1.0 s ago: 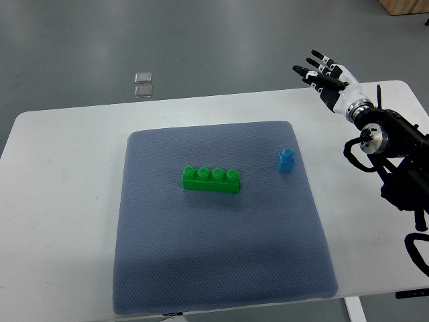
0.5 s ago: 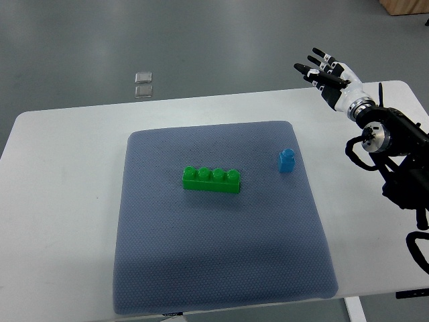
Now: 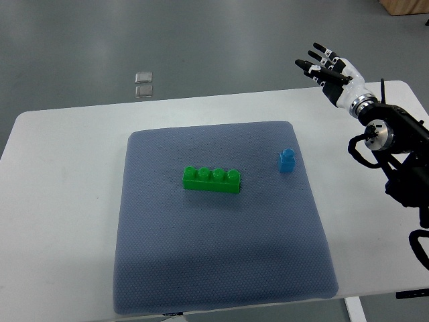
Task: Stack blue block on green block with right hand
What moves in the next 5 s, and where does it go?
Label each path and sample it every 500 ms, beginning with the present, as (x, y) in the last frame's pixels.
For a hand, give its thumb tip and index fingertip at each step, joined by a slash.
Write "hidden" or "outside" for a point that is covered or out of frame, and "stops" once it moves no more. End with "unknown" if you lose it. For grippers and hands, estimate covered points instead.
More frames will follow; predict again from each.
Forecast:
right robot hand: (296, 62)/(314, 44) (306, 61)/(324, 41) (280, 78)/(291, 42) (289, 115)/(282, 81) (297, 152)/(272, 121) (302, 164)/(272, 134) (292, 168)/(265, 145) (290, 166)/(267, 150) (292, 165)/(271, 151) (292, 163)/(274, 153) (292, 161)/(275, 152)

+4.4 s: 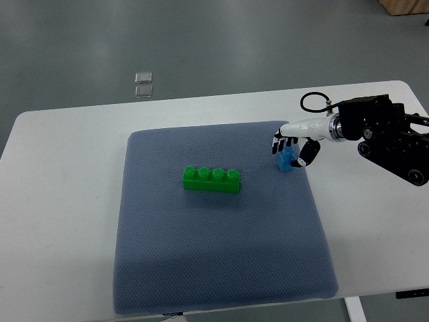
small blue block: (286, 160) (286, 158) (286, 157) (275, 157) (245, 159) (216, 162) (208, 165) (215, 166) (217, 166) (221, 171) (219, 173)
right robot hand: (292, 164)/(273, 153) (292, 162)/(275, 152) (293, 160)/(277, 151) (282, 159)/(265, 152) (254, 161)/(235, 155) (226, 163)/(205, 159) (218, 167)/(197, 163) (224, 168)/(204, 164) (226, 167)/(206, 164) (229, 172)/(210, 168) (227, 174)/(208, 171)

